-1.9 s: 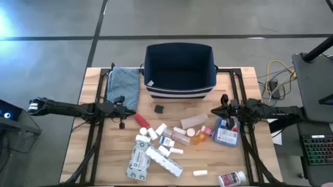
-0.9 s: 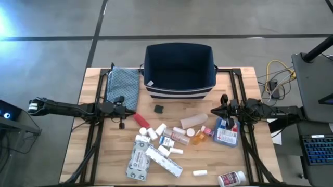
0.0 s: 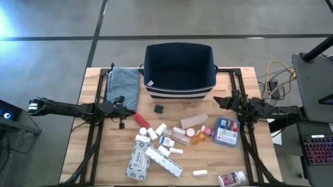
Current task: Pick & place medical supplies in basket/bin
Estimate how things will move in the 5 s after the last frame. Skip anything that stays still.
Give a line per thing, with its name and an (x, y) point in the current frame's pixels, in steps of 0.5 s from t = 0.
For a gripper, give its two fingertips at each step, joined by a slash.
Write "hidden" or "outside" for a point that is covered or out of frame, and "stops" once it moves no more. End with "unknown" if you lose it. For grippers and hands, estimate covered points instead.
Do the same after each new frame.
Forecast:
large pale pink bottle: (194, 121) (194, 121) (194, 121) (194, 121) (194, 121) (194, 121) (190, 110) (191, 63) (185, 67) (185, 73) (190, 81)
robot's right gripper: (213, 97)/(213, 97) (219, 89)/(219, 89) (197, 119)/(197, 119) (199, 127)/(200, 123) (197, 125)/(194, 116) (195, 125)/(193, 117) (192, 112)/(192, 109) (186, 69)/(189, 67) (178, 75)/(181, 72) (190, 73)/(194, 67) (185, 75)/(188, 70)

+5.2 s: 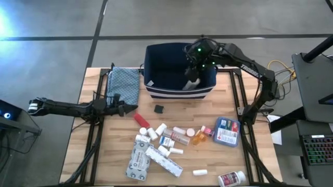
small black bottle: (159, 109) (159, 109) (159, 109) (159, 109) (159, 109) hidden hidden hidden (162, 67) (164, 70) (166, 73)
robot's left gripper: (139, 107)/(139, 107) (139, 99)/(139, 99) (148, 97)/(149, 99) (155, 95)/(155, 103) (160, 107)/(157, 114) (161, 105)/(160, 112) (160, 106)/(159, 112) (156, 110)/(156, 115) (161, 63)/(164, 68) (155, 55)/(161, 66) (139, 107)/(137, 119)
robot's right gripper: (186, 69)/(190, 63) (194, 74)/(200, 62) (196, 75)/(201, 62) (199, 77)/(204, 64) (202, 78)/(207, 65) (208, 75)/(214, 62) (209, 75)/(215, 62) (209, 75)/(214, 62) (209, 74)/(215, 61) (208, 80)/(213, 67) (203, 86)/(208, 72)

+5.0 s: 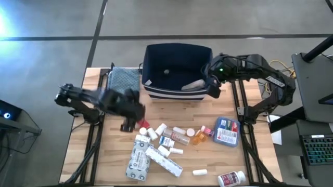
red bottle: (142, 121) (142, 121) (142, 121) (146, 112) (159, 88) (167, 58) (179, 86) (177, 87) stops
robot's left gripper: (139, 107)/(137, 119) (139, 114)/(136, 124) (142, 114)/(139, 123) (138, 117)/(137, 121) (156, 84)/(157, 87) (160, 54)/(163, 60) (147, 87)/(148, 98) (143, 124)/(143, 134) (142, 127)/(143, 136) (144, 126)/(145, 134) (140, 123)/(141, 128)

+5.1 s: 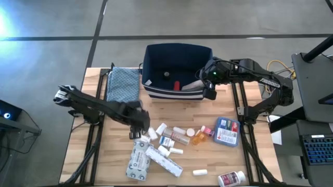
robot's left gripper: (140, 117)/(141, 123) (145, 53)/(153, 61) (146, 55)/(154, 66) (145, 78)/(151, 89) (146, 83)/(152, 95) stops
robot's right gripper: (200, 87)/(203, 73) (196, 84)/(200, 70) (199, 82)/(203, 69) (191, 79)/(195, 65) (190, 82)/(194, 68) (190, 82)/(194, 68) (190, 82)/(194, 68) (190, 82)/(194, 68) (189, 81)/(194, 68) (190, 82)/(195, 68) (199, 96)/(204, 85)

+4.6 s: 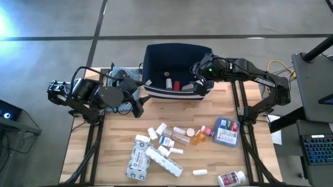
small pink bottle with white cap: (208, 131) (208, 131) (208, 131) (208, 131) hidden hidden hidden (195, 68) (193, 73) (198, 78) (198, 77)
robot's left gripper: (146, 84)/(152, 95) (146, 84)/(152, 95) (145, 83)/(151, 94) (142, 82)/(147, 94) (140, 83)/(146, 95) (140, 83)/(146, 94) (140, 83)/(146, 94) (141, 83)/(146, 95) (142, 88)/(147, 99) (133, 107)/(135, 117) (144, 127)/(144, 136)
robot's right gripper: (190, 82)/(195, 69) (204, 101)/(210, 90) (214, 126)/(218, 115) (211, 132)/(216, 122) (209, 134)/(214, 124) (208, 132)/(210, 125) (197, 115)/(199, 112) (192, 73)/(195, 70) (183, 66)/(190, 59) (190, 74)/(196, 63) (191, 81)/(195, 70)

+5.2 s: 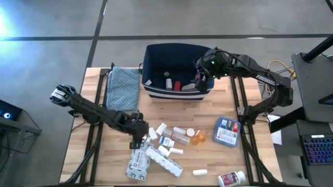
white labelled pill bottle: (143, 139) hidden hidden hidden hidden hidden (164, 55) (162, 85) stops
robot's left gripper: (145, 131)/(144, 139) (146, 133)/(146, 141) (145, 134)/(145, 140) (140, 126)/(140, 130) (143, 103)/(145, 109) (161, 68)/(163, 73) (163, 54)/(167, 59) (159, 58)/(164, 69) (137, 97)/(142, 107) (132, 114)/(136, 124) (131, 113)/(135, 123)
robot's right gripper: (191, 81)/(196, 70) (192, 82)/(196, 70) (192, 82)/(197, 70) (191, 79)/(194, 67) (187, 76)/(191, 63) (187, 76)/(191, 63) (193, 78)/(198, 66) (199, 95)/(201, 83) (203, 129)/(204, 116) (193, 132)/(195, 121) (189, 135)/(191, 124)

